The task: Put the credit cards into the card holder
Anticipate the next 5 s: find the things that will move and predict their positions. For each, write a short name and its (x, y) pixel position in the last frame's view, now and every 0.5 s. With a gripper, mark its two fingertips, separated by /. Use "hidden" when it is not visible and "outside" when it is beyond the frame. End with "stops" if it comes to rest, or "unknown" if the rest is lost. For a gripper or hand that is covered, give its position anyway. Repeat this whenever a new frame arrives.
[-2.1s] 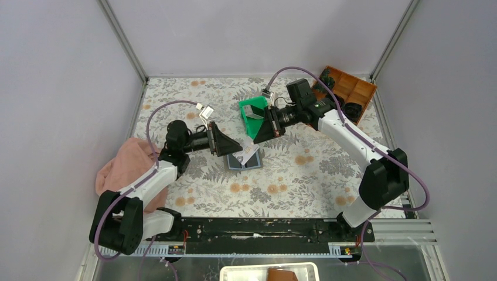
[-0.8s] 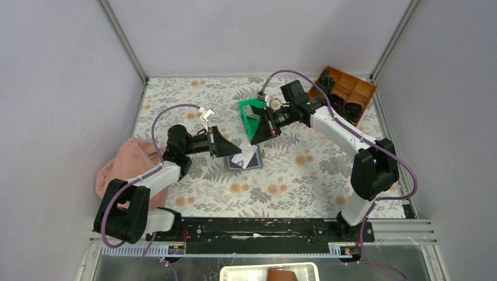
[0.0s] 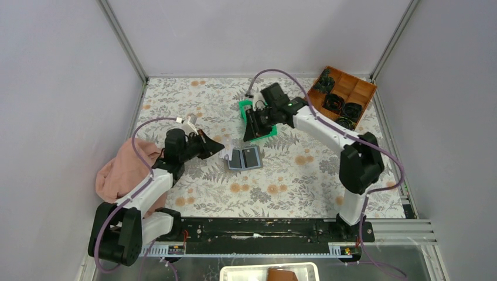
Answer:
robot's left gripper: (224, 145)/(224, 145) (218, 148)/(218, 148) (218, 152)/(218, 152) (219, 152)/(219, 152) (220, 153)/(220, 153) (220, 154)/(220, 154) (222, 151)/(222, 151) stops
robot's right gripper: (245, 139)/(247, 139) (249, 151)/(249, 151) (250, 156)/(250, 156) stops

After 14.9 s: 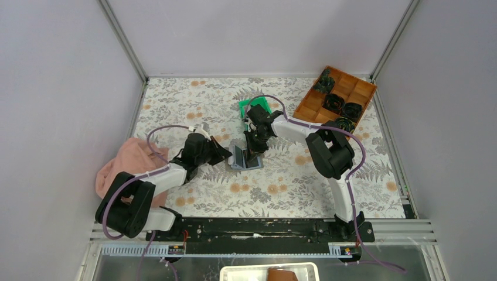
white credit card: (234, 154) (240, 154) (241, 156) (245, 158) (247, 158) (246, 157) (247, 156) (248, 155) (249, 154) stops
robot's left gripper: (232, 153)/(232, 153) (238, 152)/(238, 152) (239, 153)/(239, 153) (244, 153)/(244, 153) (246, 157)/(246, 157) (245, 154)/(245, 154) (245, 151)/(245, 151) (245, 149)/(245, 149) (246, 148)/(246, 148) (246, 148)/(246, 148) (250, 150)/(250, 150)
robot's right gripper: (249, 159)/(249, 159) (250, 159)/(250, 159) (261, 151)/(261, 151) (262, 144)/(262, 144) (257, 144)/(258, 144) (264, 152)/(264, 152) stops

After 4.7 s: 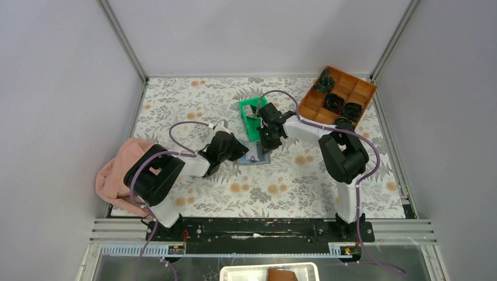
robot's left gripper: (247, 148)/(247, 148) (249, 153)/(252, 152) (246, 155)/(253, 153) (243, 154)/(249, 153) (243, 155)/(243, 155) (245, 153)/(245, 153) (248, 154)/(248, 154) (246, 155)/(246, 155) (248, 156)/(248, 156) (254, 156)/(254, 156) (251, 152)/(251, 152)

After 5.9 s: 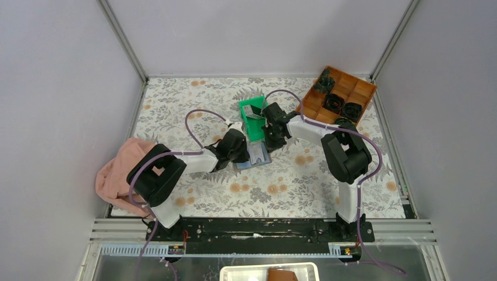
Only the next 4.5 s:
robot's left gripper: (248, 155)/(248, 155) (250, 155)/(250, 155) (251, 155)/(251, 155) (248, 149)/(252, 149) (237, 141)/(246, 140) (224, 162)/(232, 160) (228, 164)/(233, 162) (234, 156)/(239, 155) (246, 149)/(250, 148) (248, 154)/(253, 154)

